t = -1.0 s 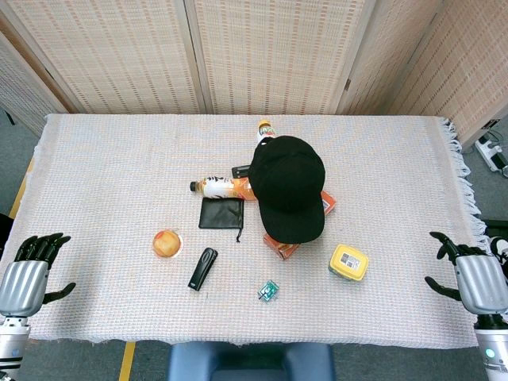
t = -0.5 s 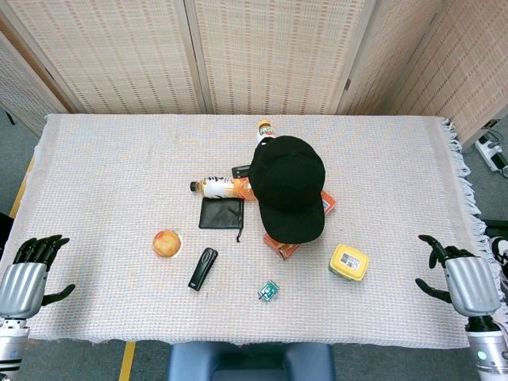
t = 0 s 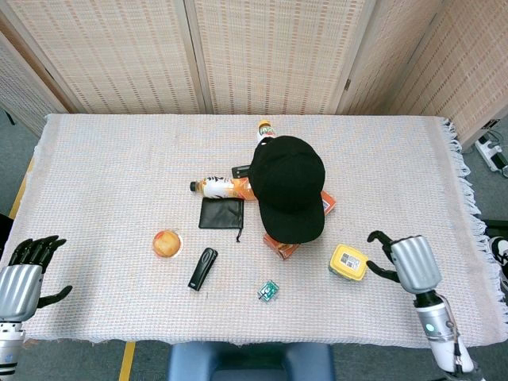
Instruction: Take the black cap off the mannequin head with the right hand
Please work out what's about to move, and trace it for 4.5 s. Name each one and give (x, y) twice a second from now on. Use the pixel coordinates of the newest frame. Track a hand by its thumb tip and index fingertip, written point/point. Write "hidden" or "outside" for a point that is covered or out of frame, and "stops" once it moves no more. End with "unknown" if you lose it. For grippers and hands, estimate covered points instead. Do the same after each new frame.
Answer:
black baseball cap: (288, 188) (288, 188) (287, 188) (288, 186) (292, 182) (293, 155) (315, 141) (354, 144) (364, 172) (359, 190)
left robot hand: (71, 287)/(66, 240) (69, 287)/(63, 240) (69, 286)/(63, 239) (68, 286)/(61, 238) (68, 285)/(62, 237) (71, 285)/(65, 237) (74, 285)/(70, 237) (76, 287)/(74, 239) (81, 290)/(79, 242) (78, 291)/(75, 243)
right robot hand: (367, 263)/(368, 240) (324, 249)/(323, 229) (309, 242)/(309, 222) (310, 236)/(308, 217) (321, 225)/(321, 210) (327, 192)/(328, 180) (339, 162)/(345, 149) (371, 164)/(376, 151) (380, 196)/(383, 183) (358, 232)/(367, 184)

